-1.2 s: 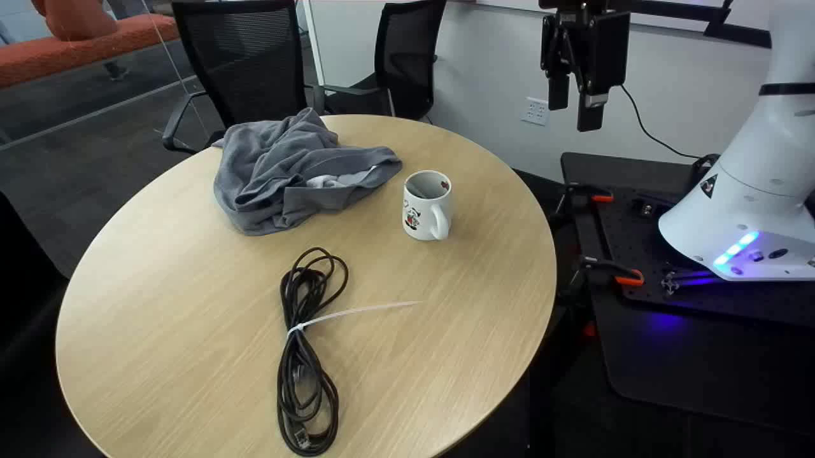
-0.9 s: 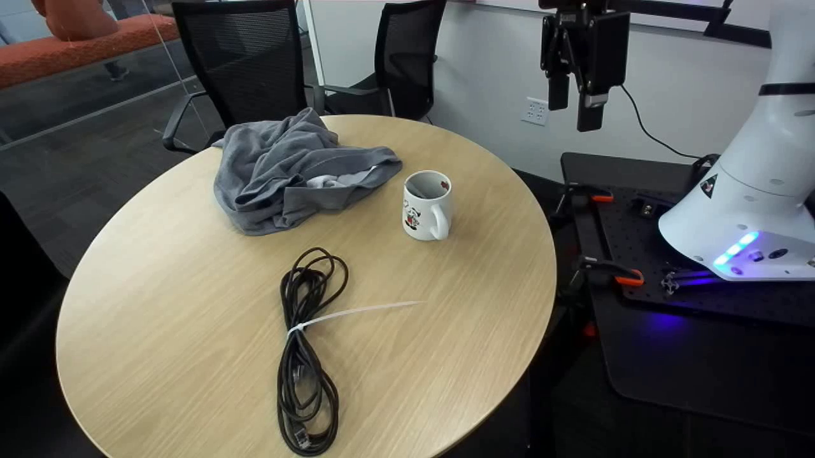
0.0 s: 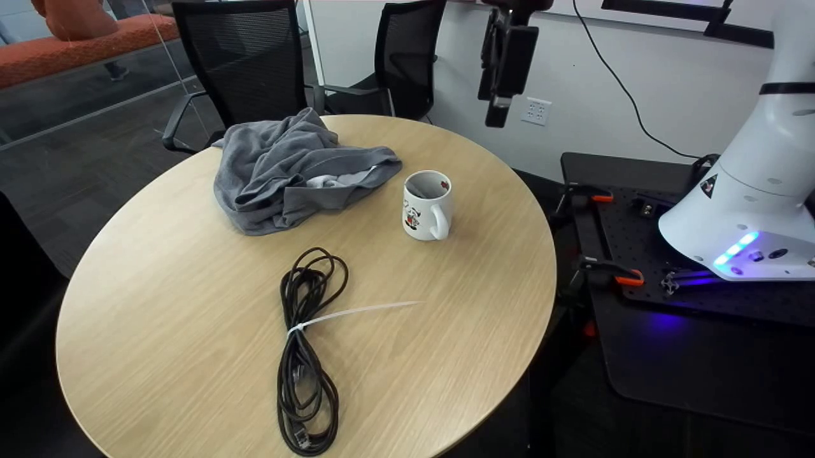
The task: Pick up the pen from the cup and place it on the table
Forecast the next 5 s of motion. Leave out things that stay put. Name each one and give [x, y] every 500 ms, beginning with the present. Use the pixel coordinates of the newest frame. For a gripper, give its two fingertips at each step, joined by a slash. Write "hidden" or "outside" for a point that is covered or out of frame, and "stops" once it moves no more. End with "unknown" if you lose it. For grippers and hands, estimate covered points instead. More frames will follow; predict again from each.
gripper: [483, 99]/[493, 124] [453, 115]/[451, 141] [451, 138]/[446, 165] [453, 154]/[450, 179] [440, 161]/[438, 178] [428, 168]/[427, 180] [426, 174]/[425, 185] [422, 178]/[421, 189] [418, 183]/[417, 195] [414, 192]/[413, 196] [412, 188]/[412, 192]

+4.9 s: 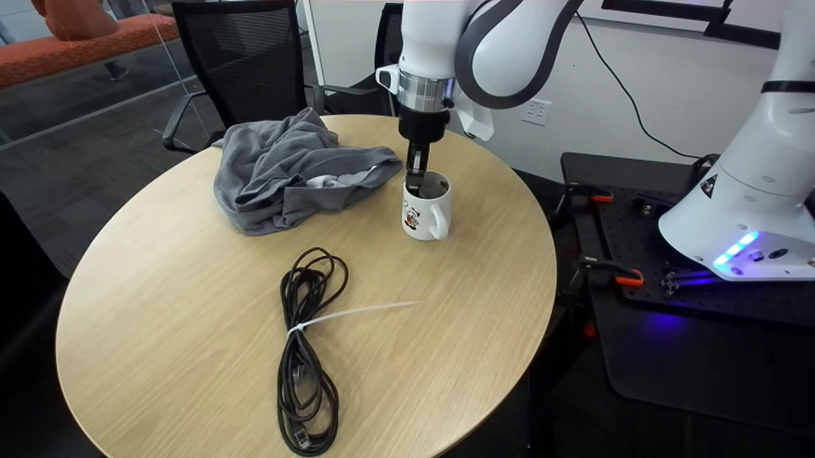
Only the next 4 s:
green-capped marker pen: hidden [421, 180] [418, 151] [437, 182] [457, 220] [456, 243] [456, 263] [455, 281] [457, 286]
gripper: [413, 190]/[412, 194] [405, 163]/[405, 167] [399, 126]/[400, 131] [416, 164]/[418, 170] [431, 204]/[435, 210] [433, 237]/[437, 243] [441, 253]/[444, 258] [434, 247]/[446, 268] [413, 218]/[433, 258]

